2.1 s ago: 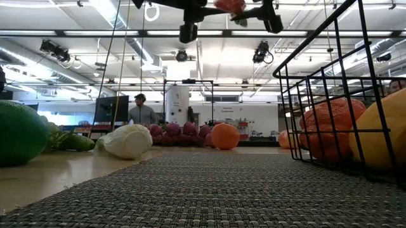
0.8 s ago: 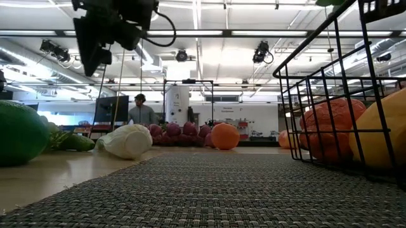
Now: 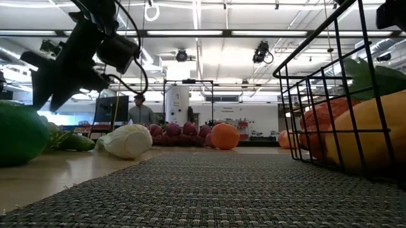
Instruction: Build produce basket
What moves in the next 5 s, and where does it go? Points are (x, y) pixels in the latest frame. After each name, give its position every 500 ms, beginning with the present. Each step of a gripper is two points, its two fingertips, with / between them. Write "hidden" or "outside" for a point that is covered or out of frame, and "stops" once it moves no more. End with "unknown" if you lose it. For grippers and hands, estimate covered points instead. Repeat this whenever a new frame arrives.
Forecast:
green cucumber: (72, 142) (72, 142) (72, 142) (72, 137) (115, 92) (176, 34) (207, 7) (214, 3) (214, 3) (214, 4) (226, 6)
robot's left gripper: (50, 111)/(35, 109) (74, 120)/(53, 117) (67, 142)/(39, 144) (67, 144)/(50, 146) (93, 105)/(89, 102) (188, 30)/(189, 20) outside (215, 1)/outside (215, 1)/outside outside (201, 19)/(204, 0)
robot's right gripper: outside outside outside outside outside outside/(279, 14) outside/(240, 0) outside outside outside outside

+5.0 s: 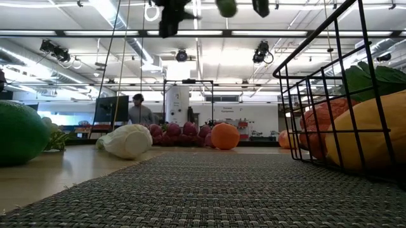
dark purple eggplant: hidden hidden hidden hidden hidden hidden hidden hidden hidden (61, 133) (110, 95)
green lime: (11, 133) (11, 133) (11, 133) (11, 133) (11, 133) (11, 133) (11, 133) (12, 133) (13, 133) (18, 133) (25, 133)
robot's left gripper: (201, 19)/(204, 0) (124, 56)/(128, 39) (99, 68)/(99, 54) (62, 92)/(60, 80) (42, 86)/(41, 76) (64, 92)/(81, 83) (51, 95)/(74, 92) (19, 111)/(41, 116) outside (9, 159)/(24, 158) (101, 110)/(107, 106)
robot's right gripper: outside outside outside outside outside outside/(383, 21) outside/(376, 23) outside/(375, 19) outside/(383, 17) outside/(379, 24) outside/(335, 27)

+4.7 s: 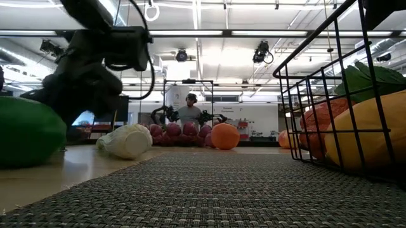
dark purple eggplant: (61, 133) (143, 70) (207, 22) (231, 3) (235, 0) (236, 1) (245, 7) hidden hidden hidden hidden
robot's left gripper: (42, 146)/(49, 144) (156, 79)/(162, 73) (219, 26)/(223, 18) (232, 2)/outside outside outside (231, 5)/outside (203, 16)/outside (125, 55)/(136, 42) (92, 80)/(104, 73) (29, 95)/(38, 92)
robot's right gripper: outside/(374, 28) outside/(305, 24) outside/(260, 18) outside/(244, 13) outside/(234, 11) outside/(230, 4) (235, 5)/(240, 16) outside/(323, 11) outside outside outside

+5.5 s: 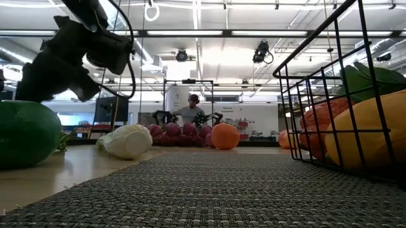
green grape bunch: (46, 134) (60, 124) (73, 114) hidden hidden (226, 1) hidden hidden hidden (227, 1) (338, 3)
robot's left gripper: (10, 121)/(13, 119) outside (33, 130)/(35, 128) (151, 50)/(154, 43) outside outside outside outside outside outside (151, 20)/(154, 1)
robot's right gripper: outside outside outside/(396, 8) outside outside outside outside/(224, 7) outside/(216, 3) outside outside outside

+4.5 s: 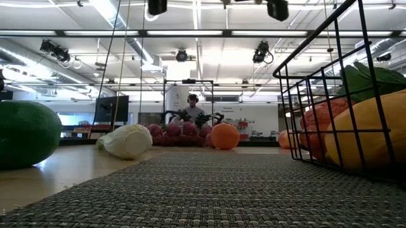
red vegetable with green leaves: (379, 87) (379, 87) (378, 91) (377, 96) stops
green grape bunch: (227, 1) (338, 3) (357, 29) (376, 55) (378, 58) stops
green lime: (21, 134) (21, 134) (21, 134) (21, 134) (24, 134) (28, 135) (32, 135) (129, 69) (214, 10) hidden hidden
robot's left gripper: outside (151, 20)/(154, 1) (110, 36)/(109, 4) (60, 59)/(81, 34) (25, 82)/(54, 75) outside/(38, 119) (18, 148)/(70, 144) (97, 114)/(134, 93) outside outside outside

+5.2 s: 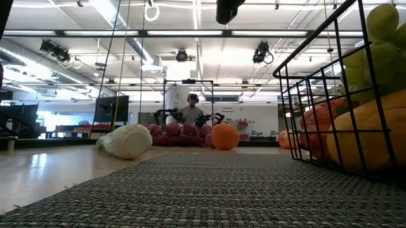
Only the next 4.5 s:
robot's left gripper: outside (301, 14)/outside outside (200, 61)/(221, 29) (183, 71)/(204, 47) (170, 53)/(183, 29) (164, 49)/(175, 21) (163, 44)/(173, 13) stops
robot's right gripper: outside outside outside outside/(349, 19) (263, 28)/(285, 51) (226, 68)/(246, 85) (209, 95)/(231, 106) (212, 109)/(237, 119) (215, 123)/(240, 128) (217, 128)/(244, 134)

